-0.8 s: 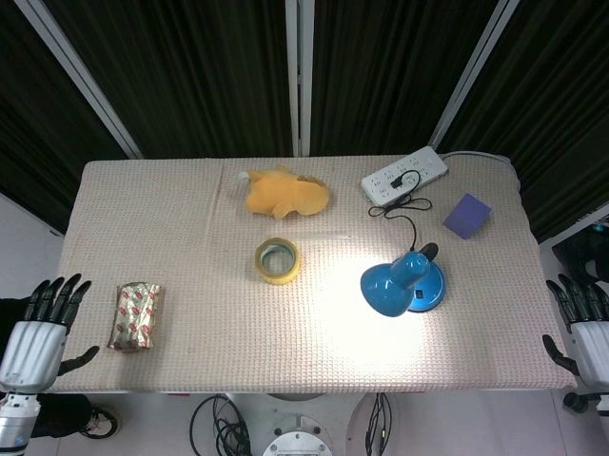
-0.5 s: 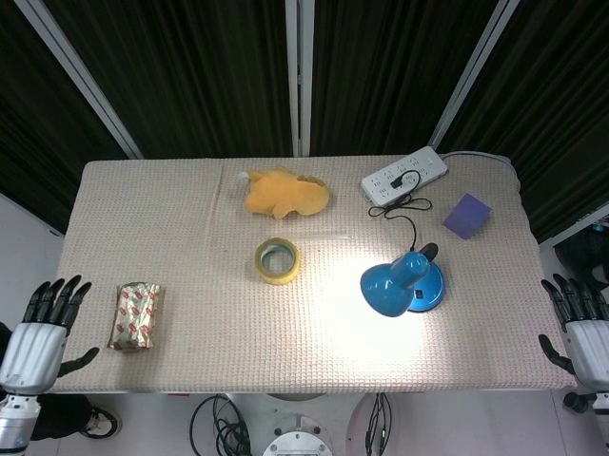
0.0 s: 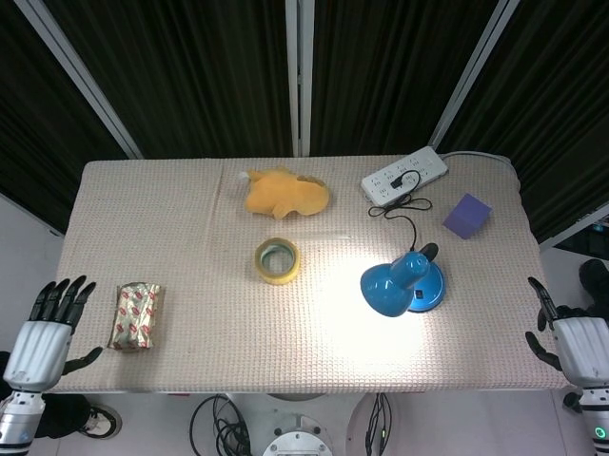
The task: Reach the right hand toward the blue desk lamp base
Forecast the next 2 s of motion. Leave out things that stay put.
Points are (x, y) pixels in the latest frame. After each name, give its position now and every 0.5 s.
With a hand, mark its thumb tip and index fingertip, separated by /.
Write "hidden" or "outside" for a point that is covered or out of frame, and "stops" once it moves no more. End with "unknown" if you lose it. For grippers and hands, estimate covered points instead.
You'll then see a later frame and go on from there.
right robot hand: (528, 333)/(530, 278) (485, 327)/(476, 283) (452, 324)/(436, 287) (441, 324)/(421, 291) (440, 325)/(420, 292)

